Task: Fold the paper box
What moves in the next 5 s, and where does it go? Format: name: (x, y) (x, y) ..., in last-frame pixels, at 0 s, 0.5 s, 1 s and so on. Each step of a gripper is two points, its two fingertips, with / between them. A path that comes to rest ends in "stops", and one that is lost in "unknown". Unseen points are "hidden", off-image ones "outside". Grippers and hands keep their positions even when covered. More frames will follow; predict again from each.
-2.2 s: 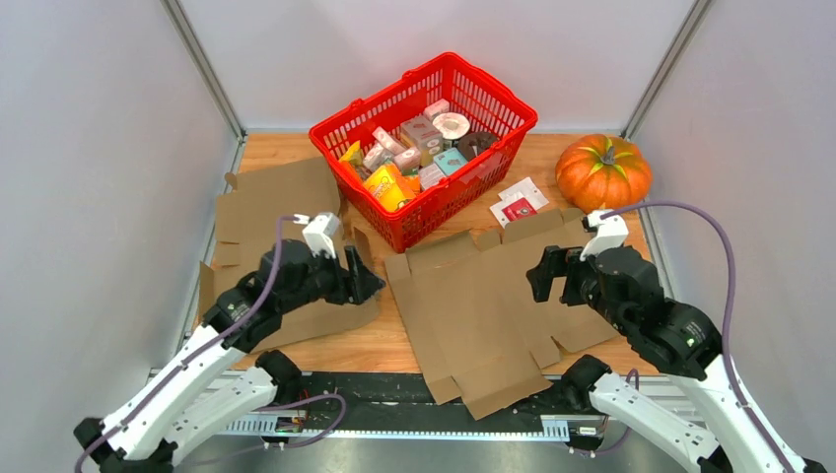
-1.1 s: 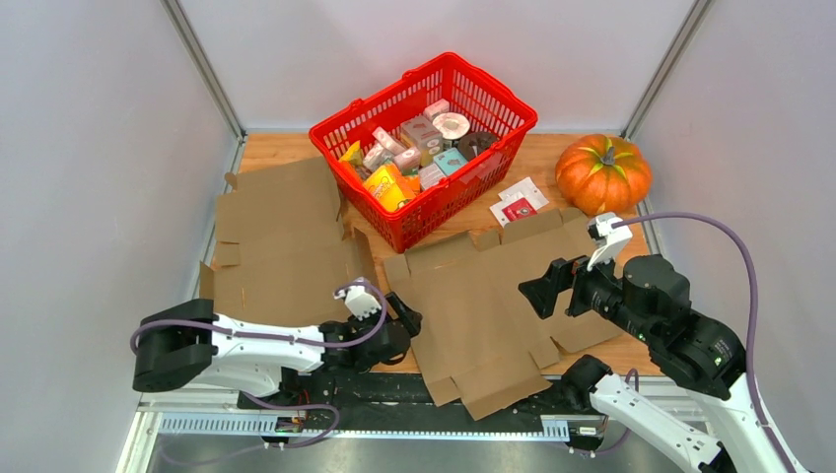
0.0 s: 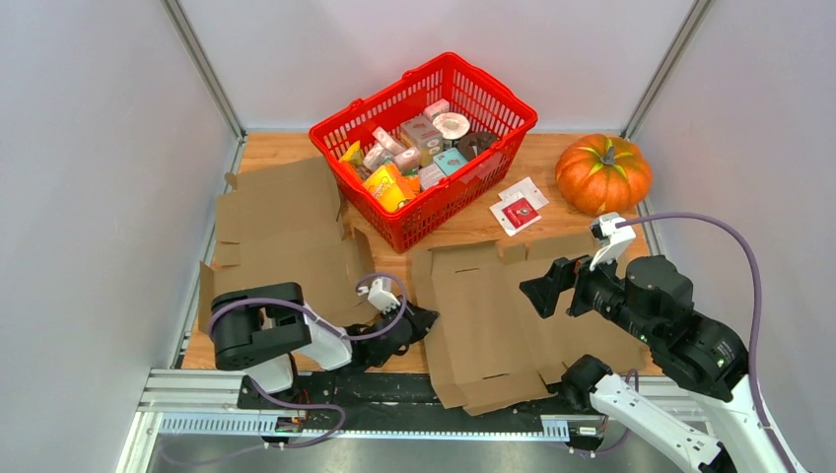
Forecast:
brown cardboard folding box: (522, 318) (516, 304) (473, 306) (430, 320) (433, 309) (436, 297) (438, 287) (438, 280) (436, 276) (429, 291) (434, 291)
robot's left gripper: (437, 312)/(437, 312) (462, 273)/(462, 273) (412, 251)/(412, 251) (388, 282)/(388, 282) (405, 251)/(405, 251) (338, 211)/(366, 233) (311, 196)/(340, 206) (350, 201)/(350, 201) (357, 203)/(357, 203) (368, 205)/(375, 210) (411, 196)/(418, 202)
robot's right gripper: (521, 283)/(558, 270) (526, 275)/(565, 261) (483, 241)/(518, 212) (439, 221)/(453, 188) (438, 230)/(445, 210) (471, 193)/(471, 193) (478, 191)/(478, 191) (466, 203)/(482, 171) (415, 191)/(428, 158) (418, 203)/(418, 203) (429, 197)/(429, 197)

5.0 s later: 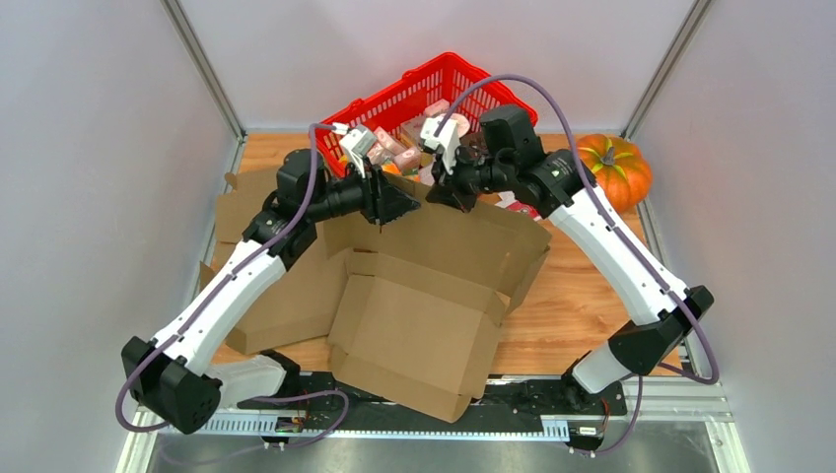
brown cardboard folding box: (434, 293) (441, 279) (447, 267) (445, 267) (444, 268) (443, 269) (447, 268) (450, 284) (460, 292) (466, 298) (468, 307)
robot's left gripper: (410, 195)/(418, 201) (366, 230)/(370, 232) (355, 230)/(366, 231) (385, 233)/(386, 234) (391, 246)/(398, 249) (311, 190)/(330, 194) (379, 186)/(383, 189) (377, 206)/(389, 215) (373, 220)/(396, 231) (383, 233)/(406, 240) (379, 244)/(380, 244)
robot's right gripper: (428, 198)/(428, 198) (466, 179)/(466, 179) (464, 178)/(464, 178) (462, 180)/(462, 180) (460, 181)/(460, 181) (462, 186)/(462, 186) (462, 174)/(462, 174) (459, 193)/(459, 193) (461, 201)/(461, 201) (460, 210)/(460, 210) (463, 229)/(463, 229)

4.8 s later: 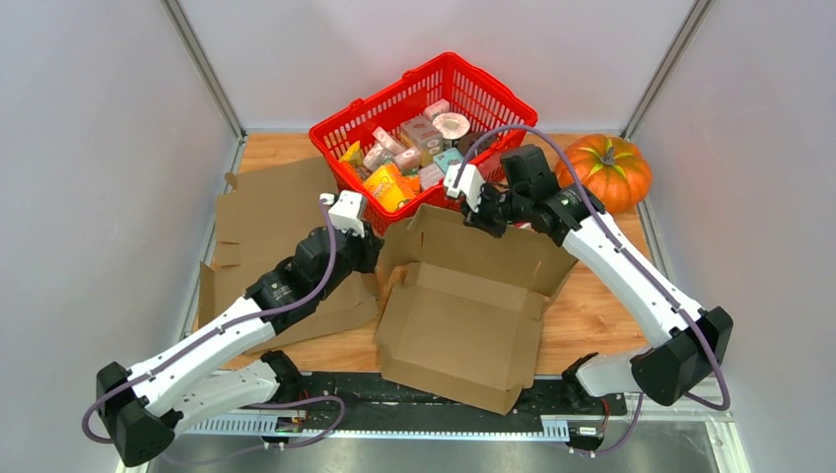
brown cardboard folding box: (469, 304) (465, 311) (465, 311) (464, 311) (463, 312) (462, 313) (459, 316) (454, 320) stops
robot's left gripper: (376, 237)/(382, 239) (377, 245)/(383, 248) (374, 249)/(381, 250) (381, 250)/(387, 251) (380, 292)/(380, 292) (388, 308)/(388, 308) (381, 271)/(389, 270) (392, 253)/(400, 255) (392, 249)/(404, 254) (398, 257)/(409, 264) (383, 248)/(397, 256)
robot's right gripper: (465, 222)/(465, 222) (463, 230)/(463, 230) (466, 225)/(466, 224) (466, 224)/(466, 224) (469, 222)/(469, 222) (469, 222)/(469, 222) (467, 225)/(467, 225) (461, 234)/(461, 233) (456, 239)/(456, 239) stops

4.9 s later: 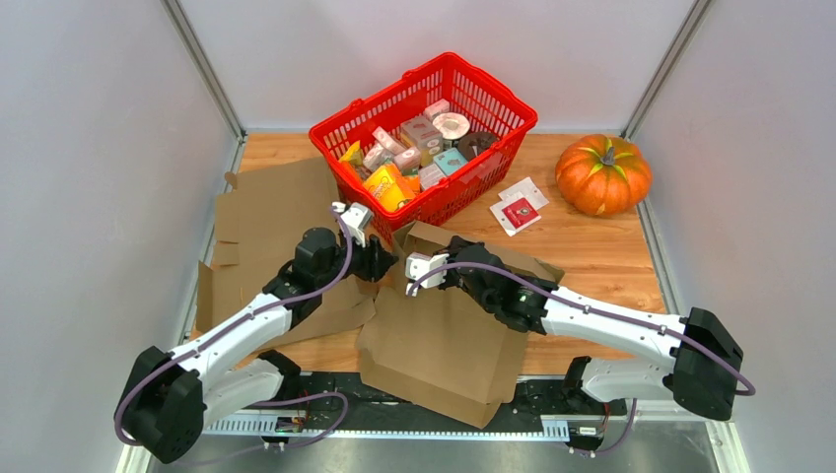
brown cardboard folding box: (449, 324) (449, 324) (447, 327) (439, 329) (430, 328) (431, 325) (446, 314) (451, 310) (446, 311) (429, 317) (427, 312)
robot's left gripper: (384, 250)/(396, 257) (402, 257)/(411, 267) (401, 257)/(408, 263) (402, 255)/(410, 260) (402, 248)/(402, 248) (409, 246)/(409, 246) (408, 243)/(408, 243) (402, 251)/(407, 252) (409, 248)/(409, 248) (380, 259)/(380, 259) (370, 233)/(370, 233)
robot's right gripper: (453, 241)/(454, 241) (451, 244)/(451, 243) (448, 250)/(448, 250) (445, 255)/(445, 255) (442, 254)/(442, 254) (441, 257)/(442, 254) (439, 307)/(458, 271) (464, 248)/(490, 243) (460, 257)/(472, 257) (509, 223)/(545, 228) (492, 230)/(523, 237)

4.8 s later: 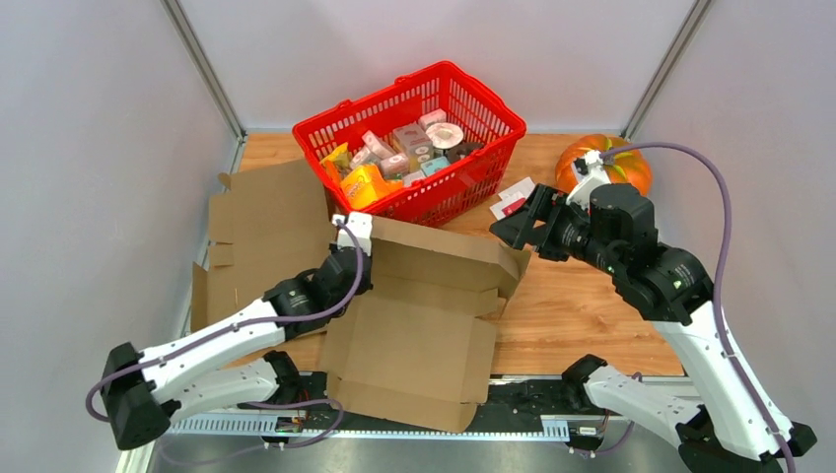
brown cardboard folding box: (418, 320) (444, 294) (438, 279) (435, 270) (439, 265) (438, 261) (441, 241) (441, 235) (441, 234) (441, 242) (436, 256)
robot's left gripper: (365, 255)/(365, 255) (395, 232)/(395, 232) (389, 216)/(389, 216) (381, 209)/(381, 209) (384, 206)/(384, 206) (379, 202)/(379, 202) (364, 193)/(364, 193) (364, 196)/(364, 196) (364, 198)/(364, 198) (365, 200)/(365, 200) (363, 211)/(363, 211)
robot's right gripper: (493, 227)/(522, 234) (498, 231)/(529, 237) (508, 211)/(522, 222) (501, 212)/(516, 226) (507, 220)/(508, 221) (513, 235)/(544, 229) (501, 264)/(510, 258) (529, 220)/(529, 220) (488, 218)/(494, 217) (545, 254)/(571, 242) (507, 262)/(540, 230)

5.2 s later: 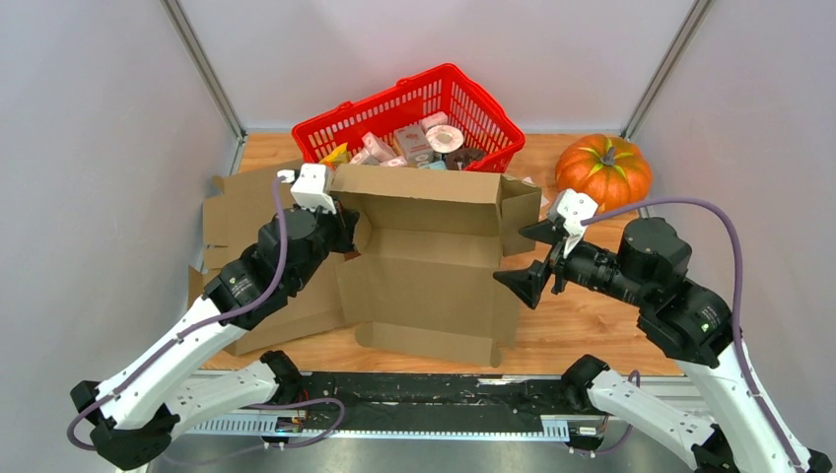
brown cardboard folding box: (431, 263) (433, 269) (426, 277) (418, 271) (424, 263) (423, 257) (419, 251) (418, 249) (417, 247) (420, 254) (421, 253)
robot's right gripper: (494, 271)/(519, 231) (535, 256)/(575, 223) (491, 287)/(510, 244) (461, 268)/(490, 243) (479, 233)/(504, 222) (470, 222)/(495, 210) (478, 205)/(485, 202) (481, 196)/(481, 196) (482, 196)/(482, 196) (478, 224)/(523, 206) (496, 257)/(535, 238)

